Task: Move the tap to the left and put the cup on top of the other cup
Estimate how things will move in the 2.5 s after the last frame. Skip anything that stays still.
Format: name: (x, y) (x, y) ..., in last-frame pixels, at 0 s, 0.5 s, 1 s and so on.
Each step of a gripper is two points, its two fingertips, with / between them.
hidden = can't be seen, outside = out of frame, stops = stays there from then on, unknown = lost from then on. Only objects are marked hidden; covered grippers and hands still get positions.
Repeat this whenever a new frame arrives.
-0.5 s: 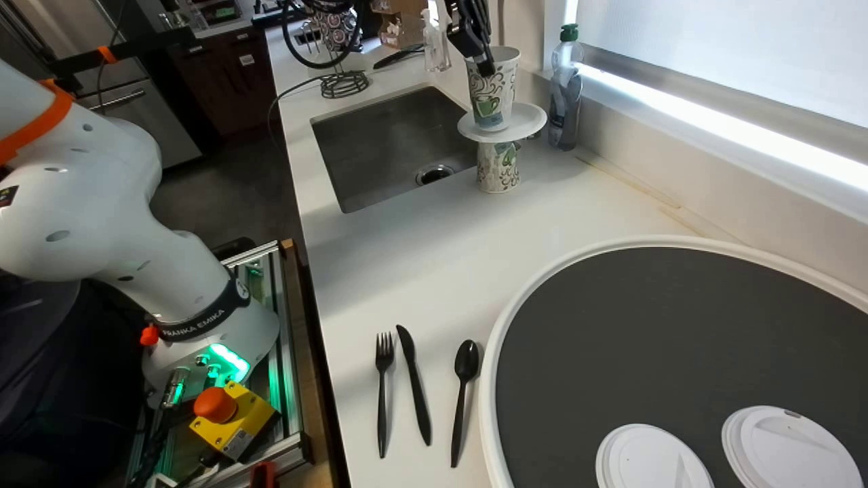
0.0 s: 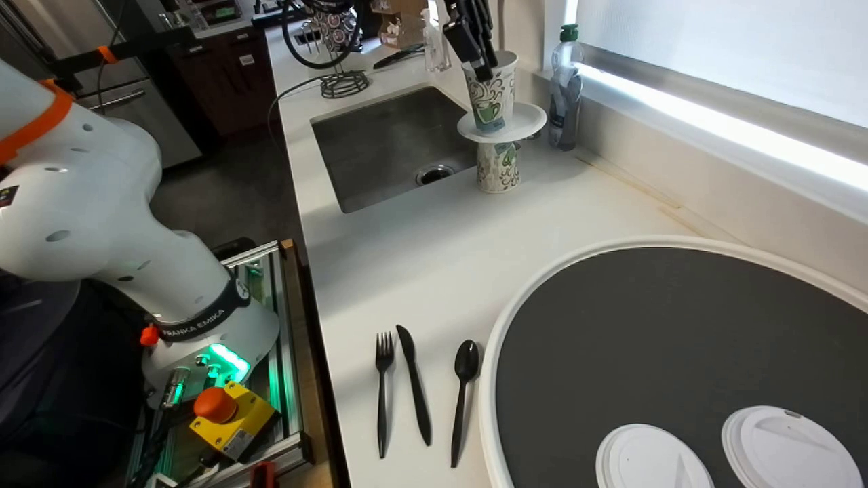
gripper: (488, 80)/(492, 69) (482, 81)/(492, 55) (482, 77)/(493, 50) (486, 58)/(496, 30) (492, 25)/(493, 2) (471, 9)/outside

